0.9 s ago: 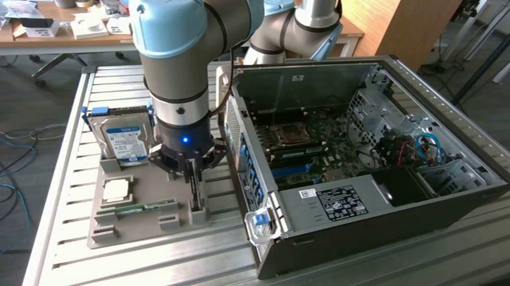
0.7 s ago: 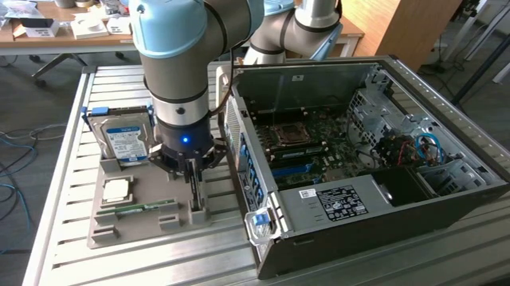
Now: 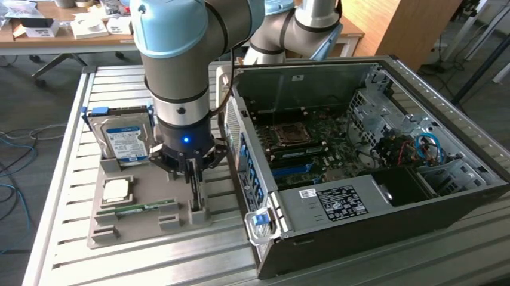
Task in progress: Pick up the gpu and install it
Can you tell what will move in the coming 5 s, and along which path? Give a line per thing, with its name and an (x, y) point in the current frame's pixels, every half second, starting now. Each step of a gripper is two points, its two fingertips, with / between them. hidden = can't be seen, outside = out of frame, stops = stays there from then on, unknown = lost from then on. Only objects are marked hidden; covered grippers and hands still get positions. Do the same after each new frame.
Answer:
graphics card: (194, 184) (194, 184) (194, 184) (194, 182) (194, 181) (194, 180) (193, 176) (193, 168) (192, 160) (191, 152) (190, 145)
gripper: (202, 178)/(191, 179) (201, 178)/(192, 179) (201, 178)/(192, 179) (201, 178)/(192, 179) (201, 178)/(192, 179) (200, 175)/(191, 176) (200, 170)/(191, 172) (199, 164)/(190, 165) (198, 156)/(189, 158) (198, 149)/(188, 150) (197, 140)/(186, 141)

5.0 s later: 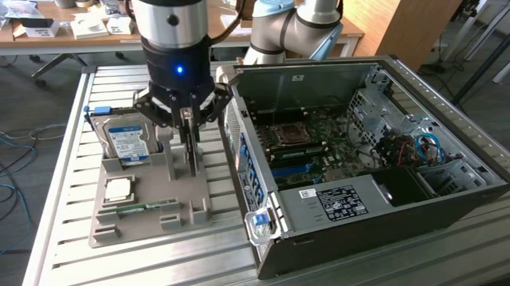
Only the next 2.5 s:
graphics card: (190, 145) (190, 134) (189, 124) (187, 110) (186, 96) (185, 85)
gripper: (197, 140)/(186, 141) (196, 130)/(185, 131) (195, 120)/(183, 121) (193, 108)/(182, 110) (192, 96)/(180, 98) (191, 86)/(179, 87)

